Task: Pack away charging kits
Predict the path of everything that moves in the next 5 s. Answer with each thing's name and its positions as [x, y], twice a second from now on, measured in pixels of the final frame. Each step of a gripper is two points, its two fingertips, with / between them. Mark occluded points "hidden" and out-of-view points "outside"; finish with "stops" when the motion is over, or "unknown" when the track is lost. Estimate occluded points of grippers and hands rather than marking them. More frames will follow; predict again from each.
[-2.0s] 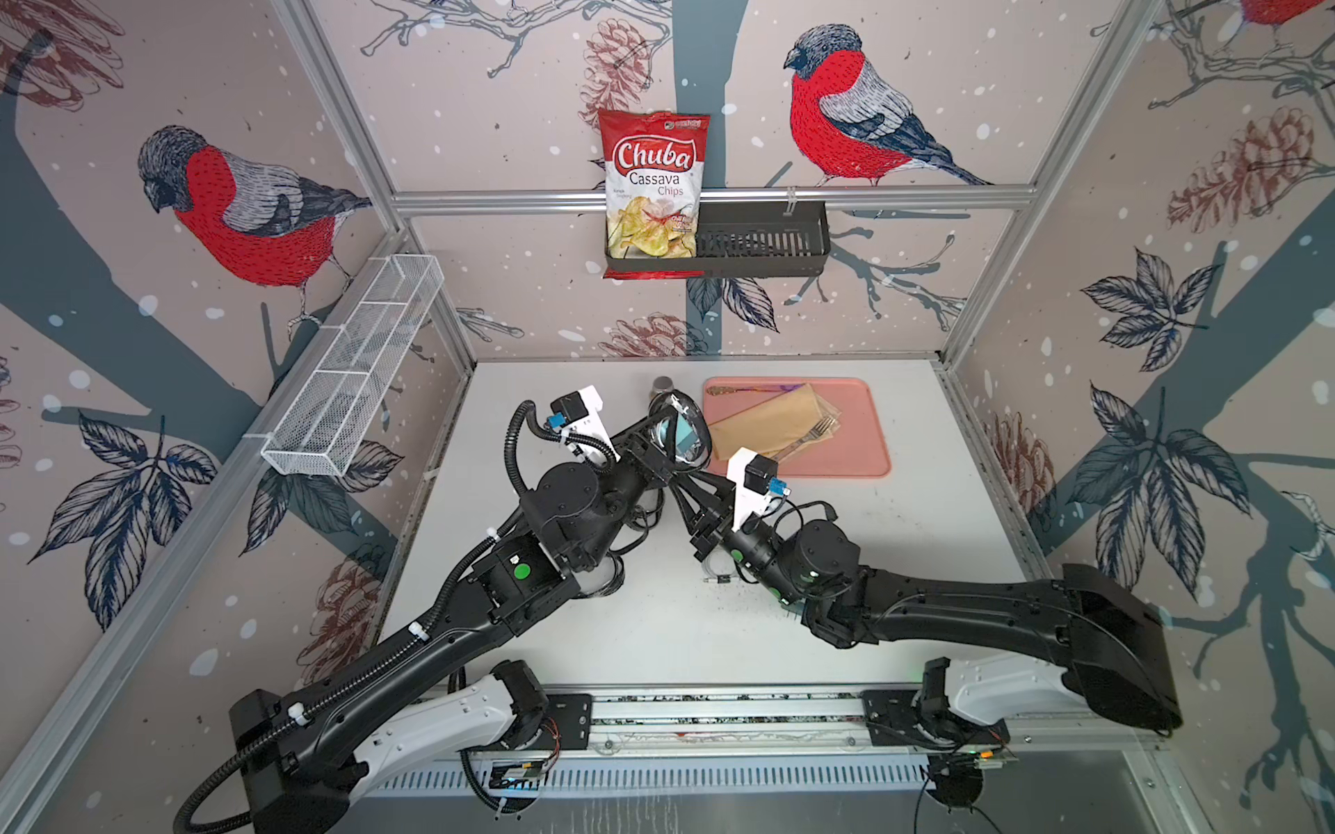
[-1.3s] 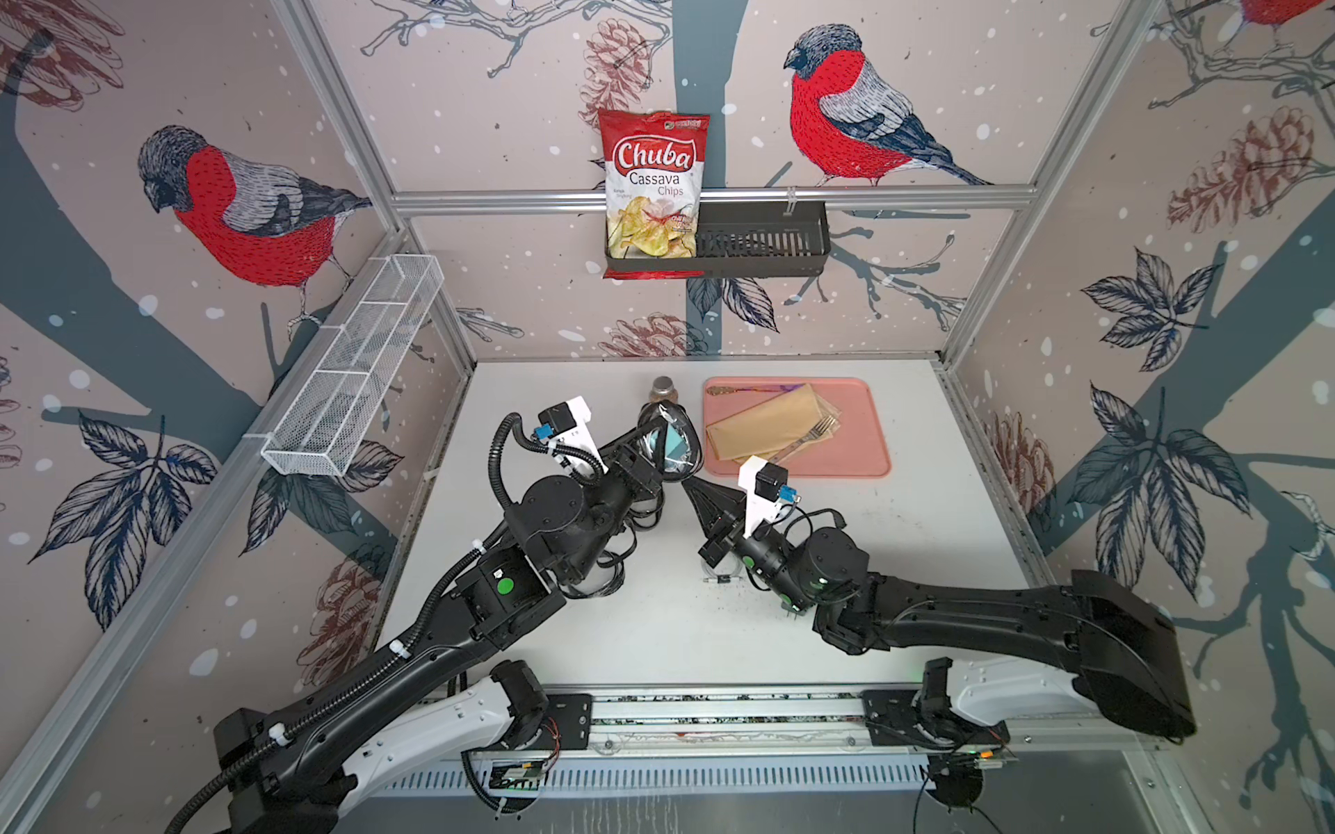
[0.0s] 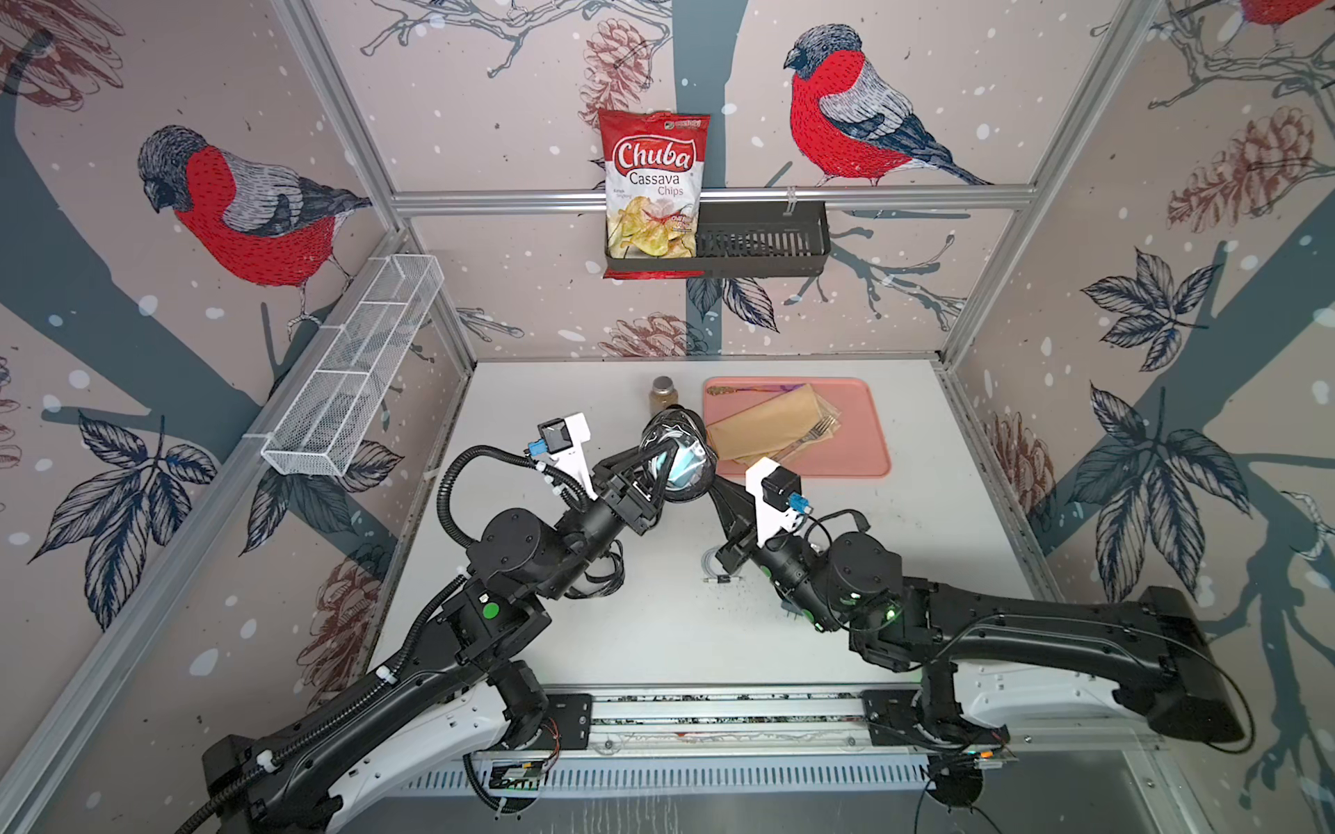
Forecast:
black-rimmed clear pouch with teal charger: [678, 455] [674, 457] [655, 457] [662, 459] [671, 462] [691, 468] [703, 473] [699, 468] [693, 450] [685, 438] [679, 430]
robot's left gripper: [670, 442]/[679, 445] [666, 444]/[674, 449] [670, 448]/[681, 458] [667, 456]/[676, 464] [684, 459]/[694, 467] [706, 466]/[717, 474] [719, 476]/[729, 486] [709, 495]/[734, 524] [684, 478]/[706, 518] [679, 465]/[691, 502] [679, 456]/[689, 487]
robot's right gripper: [703, 479]/[703, 479] [699, 479]/[700, 479] [683, 483]/[684, 483] [682, 489]/[682, 489] [715, 471]/[715, 470] [733, 449]/[733, 448] [732, 435]/[732, 435] [737, 431]/[738, 430] [721, 442]/[721, 442] [714, 435]/[715, 434] [711, 426]/[712, 426]

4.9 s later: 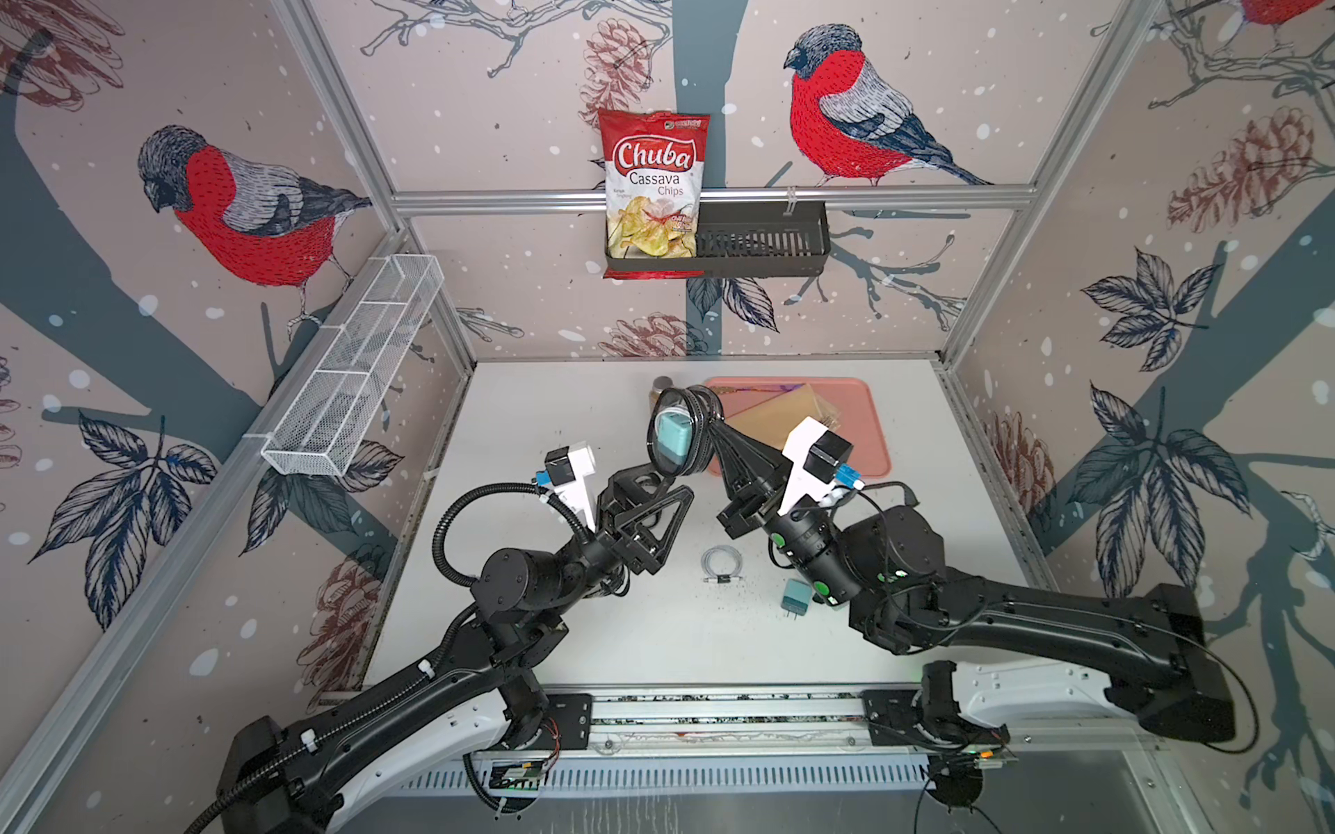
black-rimmed clear pouch with teal charger: [680, 430] [676, 432] [666, 436] [662, 450] [675, 462] [688, 454] [701, 446] [709, 446] [720, 477] [723, 482] [724, 490]
robot's left gripper: [679, 459]/[689, 491] [681, 449]/[686, 474] [678, 443]/[677, 471] [672, 445]/[670, 467] [673, 442]/[674, 458] [678, 437]/[684, 447] [701, 434]/[710, 441] [715, 434]/[722, 437] [724, 466]/[734, 476] [723, 468]/[734, 478] [727, 479]/[739, 489]
robot's right gripper: [711, 425]/[711, 425] [718, 427]/[718, 426] [704, 416]/[704, 416] [690, 434]/[690, 433] [702, 449]/[702, 449] [722, 434]/[723, 433] [730, 431]/[730, 431] [744, 433]/[744, 433] [787, 425]/[787, 424] [746, 498]/[768, 471] [744, 490]/[760, 474]

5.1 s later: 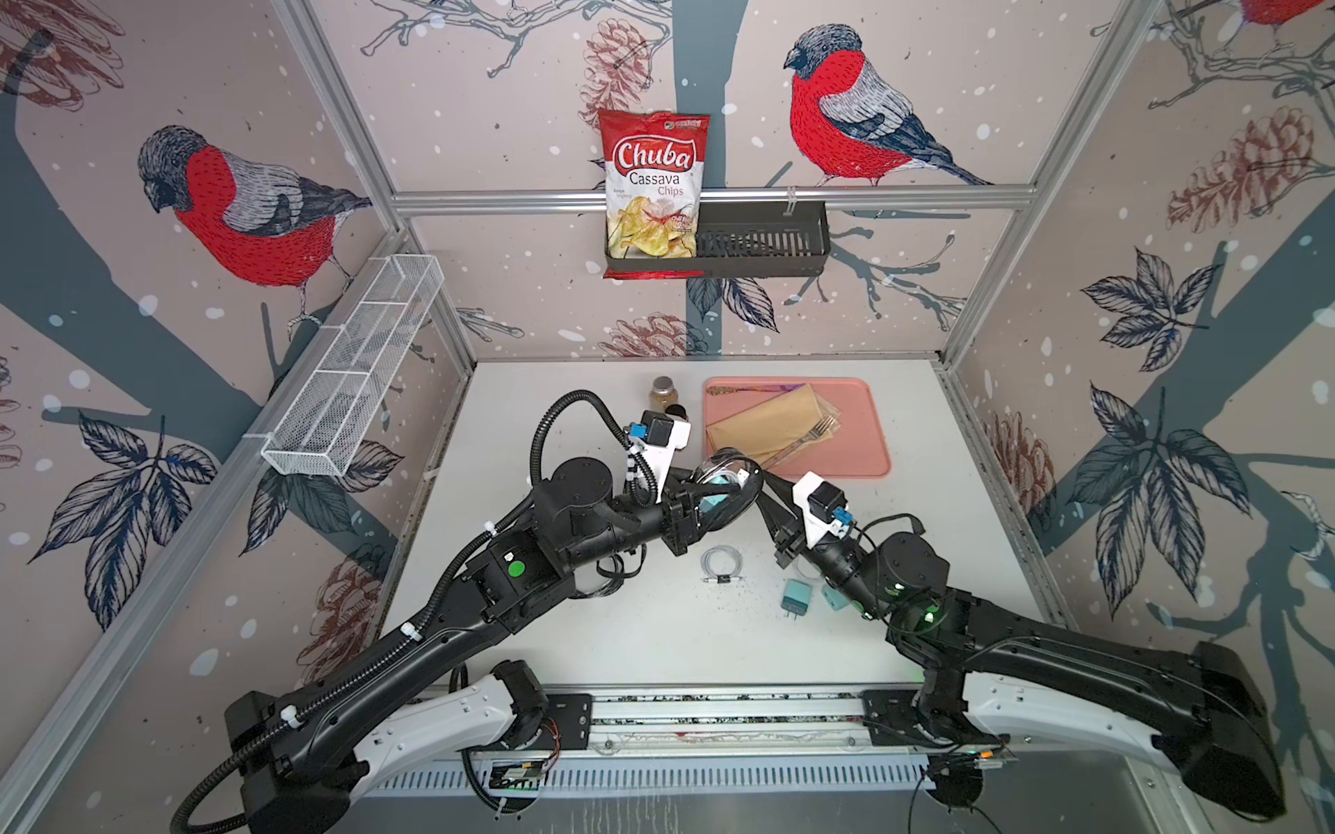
robot's left gripper: [727, 480]/[739, 489] [727, 478]/[740, 487] [718, 484]/[731, 493] [721, 506]/[734, 515] [721, 512]/[733, 521] [718, 508]/[735, 522] [722, 483]/[744, 505] [728, 459]/[740, 469] [731, 465]/[742, 474] [714, 495]/[725, 505] [713, 505]/[725, 514]
robot's right gripper: [748, 486]/[760, 475] [749, 480]/[749, 479] [752, 476]/[752, 476] [746, 474]/[747, 474] [745, 476]/[746, 475] [750, 464]/[751, 464] [770, 459]/[771, 459] [756, 468]/[756, 468] [767, 466]/[768, 466] [757, 489]/[757, 488] [743, 478]/[744, 477]

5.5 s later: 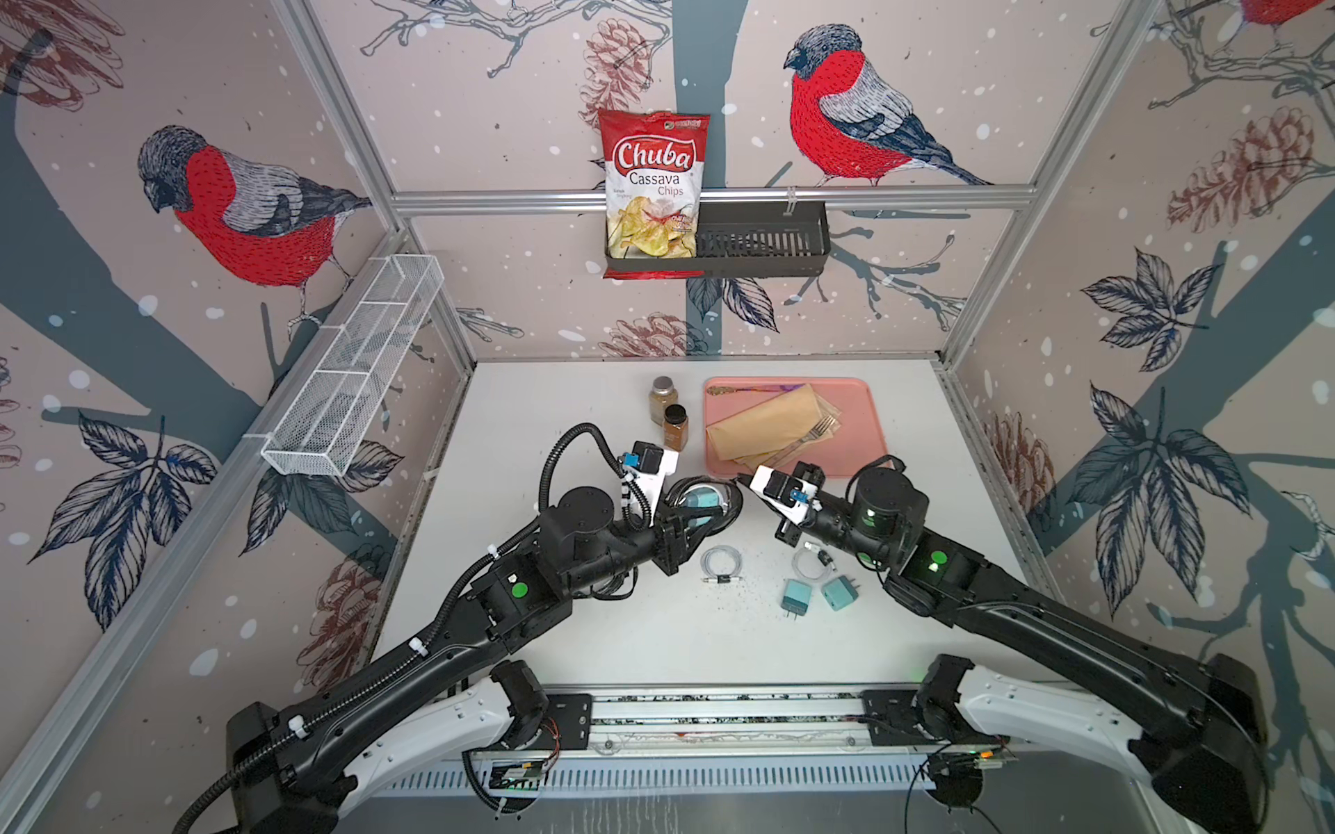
black-rimmed clear pouch with teal charger: [701, 507] [693, 512] [644, 505] [583, 484] [575, 484] [566, 491] [563, 494] [563, 494] [563, 494] hidden hidden
robot's left gripper: [710, 509]/[722, 517] [712, 508]/[724, 516] [629, 493]/[644, 491] [579, 483]/[590, 474] [575, 477]/[584, 467] [556, 504]/[581, 469] [520, 533]/[546, 487] [539, 520]/[578, 487] [631, 491]/[675, 485] [644, 488]/[675, 488] [646, 490]/[664, 491]
robot's right gripper: [739, 475]/[739, 474] [733, 470]/[733, 469] [747, 455]/[789, 418] [754, 458]/[779, 477] [796, 474]/[816, 501] [810, 485]/[835, 512] [800, 485]/[828, 507] [766, 507]/[804, 520] stops

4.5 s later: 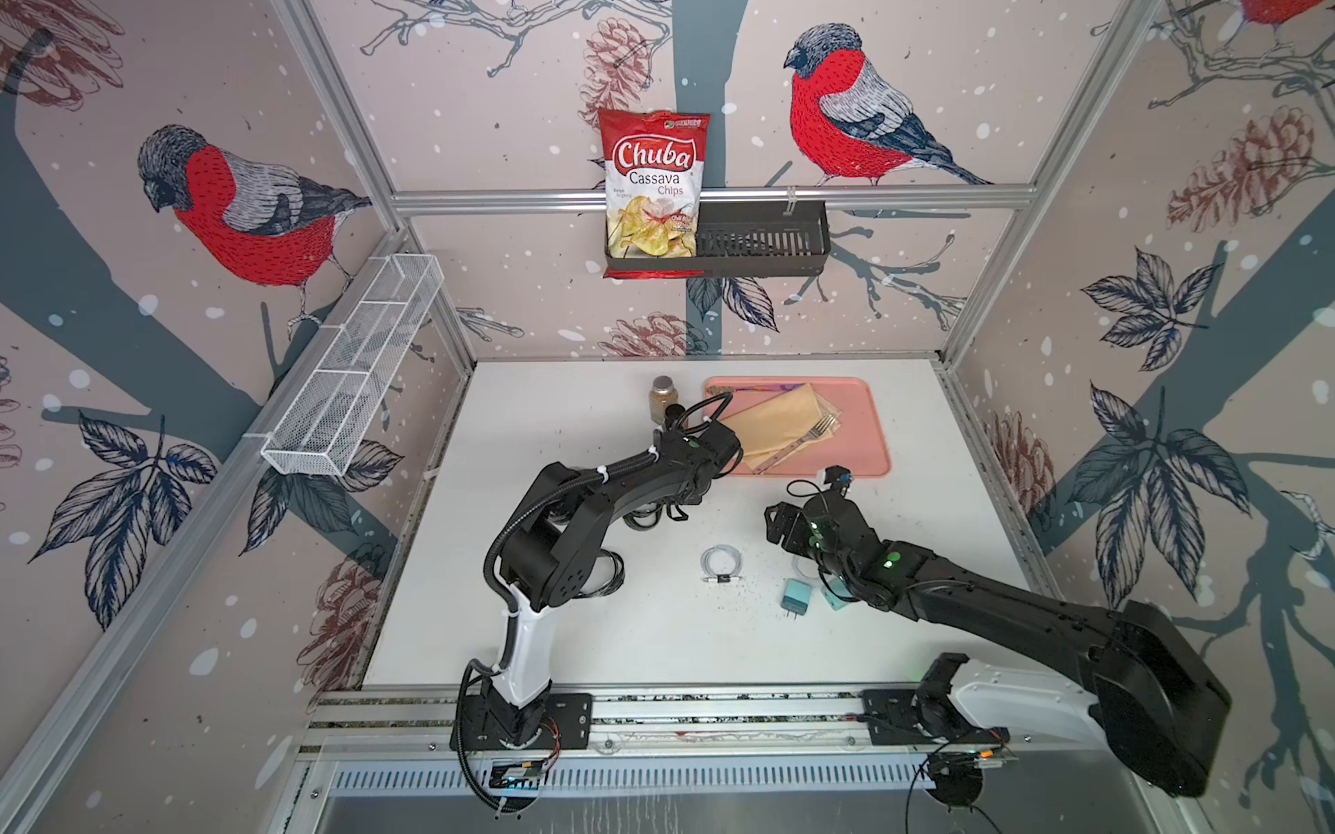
black-rimmed clear zip pouch: [643, 498] [643, 498] [643, 498] [644, 506] [639, 519] [636, 519] [635, 519] [638, 520] [648, 522] [668, 526] [688, 529]
robot's left gripper: [644, 488]/[675, 488] [646, 489]/[664, 491] [654, 488]/[656, 488] [647, 487]/[649, 487] [641, 498]/[644, 498] [631, 495]/[633, 495] [632, 496]/[634, 495] [632, 497]/[635, 497] [637, 495]/[639, 495] [664, 507]/[666, 507] [679, 510]/[682, 510]
robot's right gripper: [767, 513]/[806, 526] [766, 516]/[805, 528] [754, 523]/[792, 532] [729, 535]/[761, 538] [712, 558]/[738, 554] [708, 544]/[720, 543] [717, 566]/[735, 566] [718, 551]/[735, 550] [726, 545]/[727, 545] [748, 553]/[748, 553] [737, 539]/[737, 539]

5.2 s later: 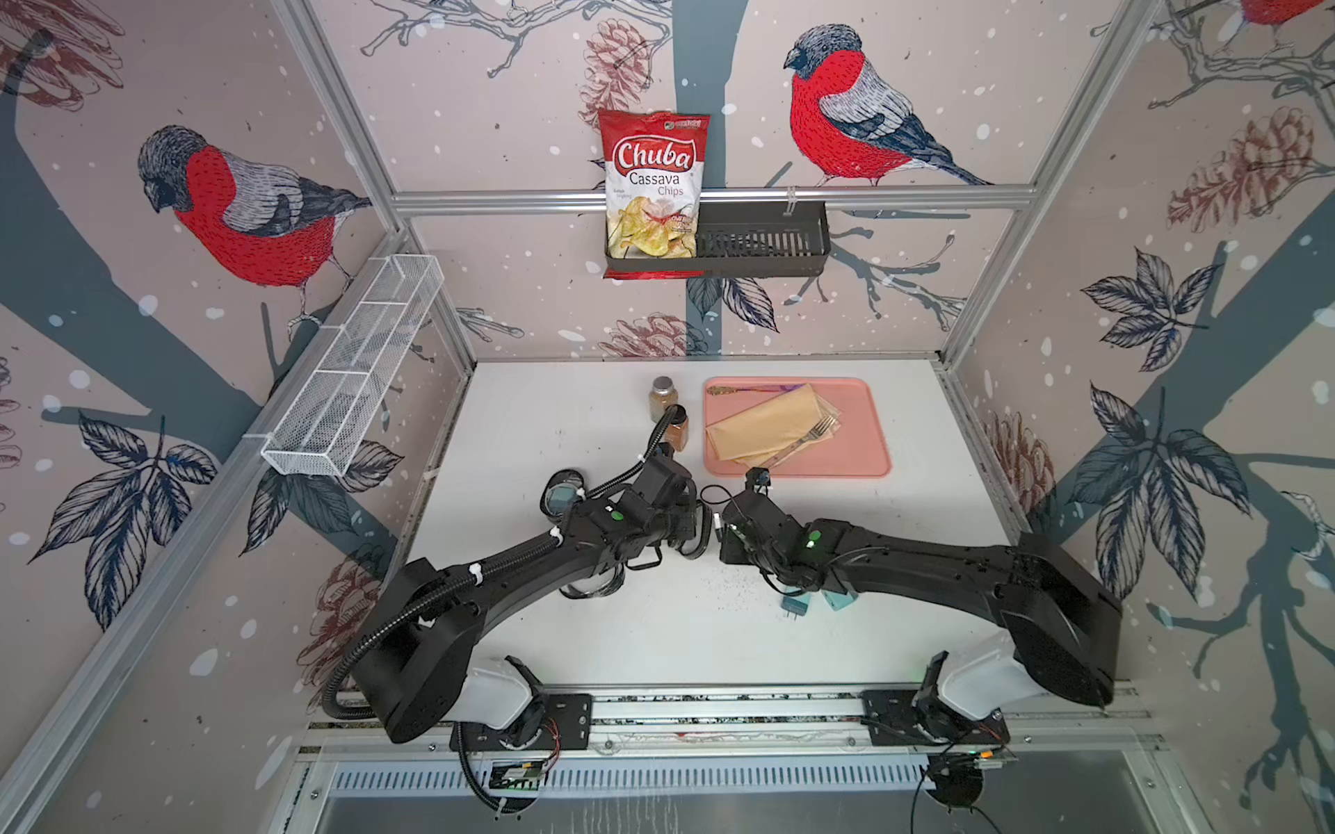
robot's left gripper: [684, 510]/[686, 510] [694, 511]/[697, 511] stops

